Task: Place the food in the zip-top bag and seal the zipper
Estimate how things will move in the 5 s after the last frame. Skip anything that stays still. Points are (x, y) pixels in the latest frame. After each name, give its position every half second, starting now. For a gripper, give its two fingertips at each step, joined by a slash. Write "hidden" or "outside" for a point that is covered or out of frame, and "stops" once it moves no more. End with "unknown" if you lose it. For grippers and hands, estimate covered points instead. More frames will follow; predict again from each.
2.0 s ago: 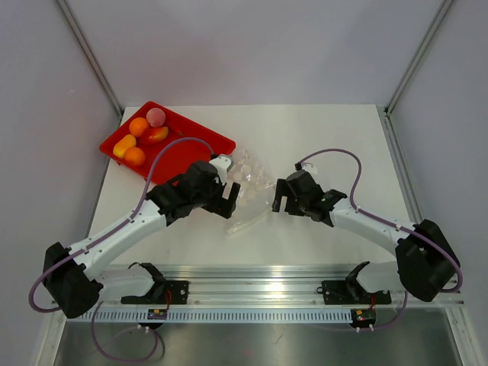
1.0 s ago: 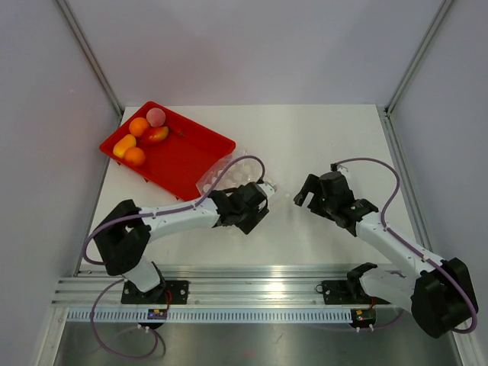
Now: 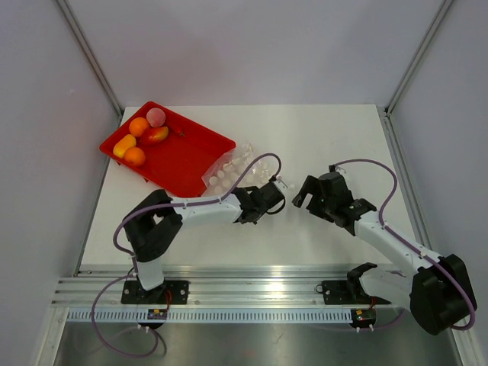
clear dotted zip-top bag: (242, 175) (254, 191) (257, 195) (258, 196) (263, 191) (270, 189) (274, 189) (276, 191) (294, 172) (299, 178) (291, 187)
robot's left gripper: (249, 210)/(249, 210) (264, 207)/(264, 207) (274, 206)/(274, 206) (276, 208)/(276, 208) (269, 203)/(281, 209) (280, 191)/(290, 196) (284, 185)/(289, 187) (284, 182)/(289, 183) (290, 177)/(290, 177) (285, 172)/(285, 172) (275, 181)/(275, 181)
robot's right gripper: (294, 201)/(315, 211) (283, 196)/(300, 207) (283, 190)/(296, 202) (282, 183)/(292, 192) (289, 188)/(289, 188) (292, 177)/(292, 177) (295, 178)/(295, 178) (296, 181)/(296, 181) (310, 172)/(310, 172) (325, 156)/(325, 156) (306, 167)/(306, 167)

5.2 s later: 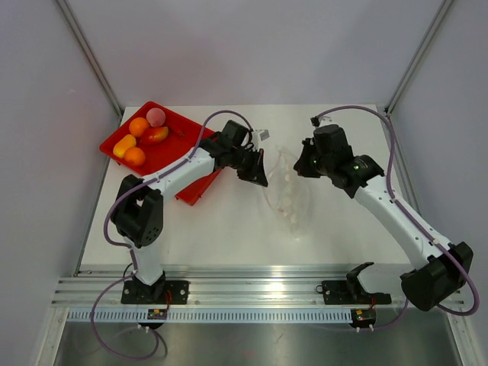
clear dotted zip-top bag: (287, 189) (265, 198) (269, 197) (273, 197) (272, 197) (273, 197) (274, 197) (276, 197) (269, 192) stops
orange: (135, 156) (135, 156) hidden hidden (135, 156) (135, 156) (138, 156) (143, 154) (149, 151) (154, 149) (155, 149)
robot's left gripper: (267, 184)/(267, 184) (233, 193)/(233, 193) (228, 193)/(239, 195) (189, 155)/(206, 153) (135, 157)/(157, 148) (126, 154)/(147, 147) (128, 161)/(147, 156) (138, 154)/(151, 149) (150, 156)/(169, 149) (142, 156)/(162, 147) (145, 153)/(164, 143)
robot's right gripper: (296, 167)/(296, 167) (264, 180)/(264, 180) (261, 173)/(261, 173) (259, 175)/(259, 175) (257, 177)/(257, 177) (257, 178)/(257, 178) (258, 179)/(258, 179) (259, 178)/(259, 178) (255, 173)/(255, 173) stops

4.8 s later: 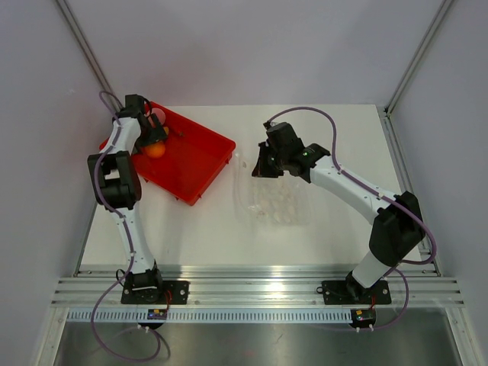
clear dotted zip-top bag: (269, 193) (271, 194) (264, 188) (241, 170) (239, 169) (244, 170) (244, 166) (244, 157) (238, 156) (232, 155) (236, 160)
orange: (155, 149) (156, 149) (156, 142) (182, 144) (207, 141) (212, 148) (212, 151) (222, 155) (232, 154) (241, 153) (255, 172)
robot's left gripper: (143, 153)/(163, 143) (152, 151)/(162, 145) (149, 144)/(163, 137) (179, 144)/(192, 138) (203, 143)/(215, 139) (209, 154)/(220, 147) (208, 153)/(219, 146) (216, 159)/(227, 153) (212, 162)/(226, 156) (210, 163)/(225, 158) (210, 154)/(218, 152)
robot's right gripper: (254, 174)/(254, 174) (254, 175)/(254, 175) (248, 169)/(248, 169) (224, 150)/(224, 150) (218, 150)/(218, 150) (222, 156)/(222, 156) (224, 146)/(224, 146) (214, 135)/(214, 135) (215, 138)/(215, 138) (216, 141)/(216, 141) (218, 144)/(218, 144)

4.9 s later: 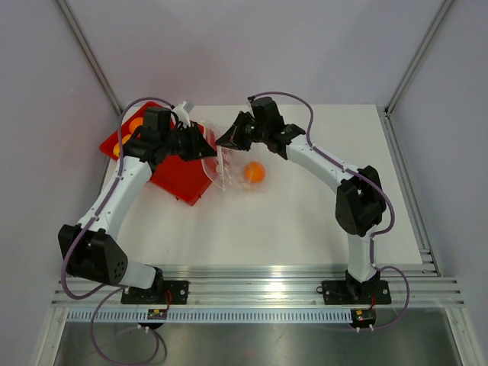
clear dotted zip-top bag: (235, 160) (242, 162) (248, 154) (255, 156) (263, 159) stops
orange: (255, 172) (258, 172) (259, 172) (267, 177) (276, 181) stops
robot's left gripper: (214, 154)/(216, 153) (205, 171)/(215, 167) (230, 158)/(230, 158) (233, 160)/(236, 159) (220, 145)/(238, 143) (183, 135)/(199, 128) (177, 146)/(188, 137) (176, 137)/(186, 129) (174, 134)/(182, 127) (174, 135)/(178, 132) (173, 142)/(178, 139)
robot's right gripper: (217, 143)/(217, 143) (221, 145)/(221, 145) (258, 135)/(258, 135) (278, 146)/(278, 146) (267, 144)/(267, 144) (261, 143)/(261, 143) (260, 142)/(260, 142) (259, 143)/(259, 143) stops

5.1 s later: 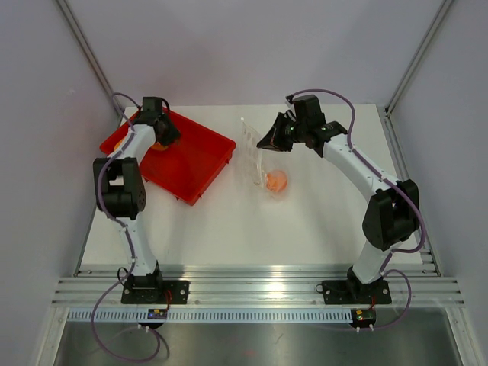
clear dotted zip-top bag: (264, 159) (264, 160) (264, 161) (263, 162) (260, 165) (258, 167) stops
red chili pepper: hidden (188, 132) (216, 141) (236, 156) (240, 159) (242, 159) (249, 166) (262, 178) stops
robot's left gripper: (173, 141)/(178, 137) (187, 144)/(192, 140) (216, 150)/(222, 149) (234, 168)/(237, 167) (235, 175)/(240, 173) (239, 171)/(244, 169) (237, 167)/(255, 161) (225, 159)/(240, 156) (176, 147)/(195, 135) (156, 145)/(173, 133) (158, 148)/(173, 138)
robot's right gripper: (258, 146)/(258, 146) (258, 147)/(258, 147) (258, 147)/(258, 147) (256, 149)/(256, 149) (252, 151)/(252, 151) stops

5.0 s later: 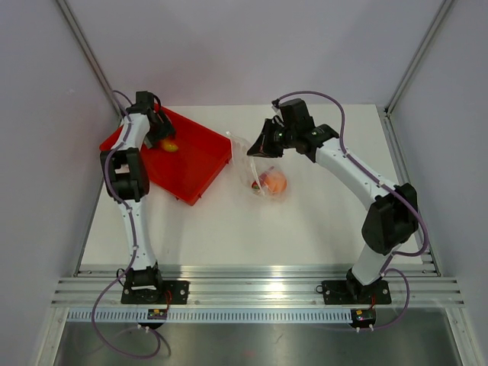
clear dotted zip-top bag: (258, 169) (258, 170) (256, 170) (256, 169) (258, 170) (257, 169) (255, 171) (253, 170) (252, 170) (247, 171) (247, 172)
orange: (276, 183) (276, 183) (275, 183) (275, 182) (277, 183) (276, 183) (275, 183) (273, 184) (272, 187) (259, 193) (257, 194)
red chili pepper: (264, 178) (263, 179) (262, 179) (262, 178) (264, 178) (263, 178) (264, 181) (262, 182) (261, 184) (251, 184) (248, 187)
red-yellow mango: (166, 143) (165, 143) (193, 146) (235, 157) (234, 163) (237, 175) (258, 169) (258, 169) (258, 170) (253, 173) (250, 174)
robot's left gripper: (158, 148)/(173, 138) (160, 153)/(172, 146) (192, 145)/(206, 141) (230, 161)/(243, 159) (231, 165)/(243, 163) (230, 174)/(248, 171) (235, 168)/(235, 168) (219, 179)/(235, 177) (227, 180)/(227, 180) (224, 167)/(224, 167) (228, 168)/(228, 168)

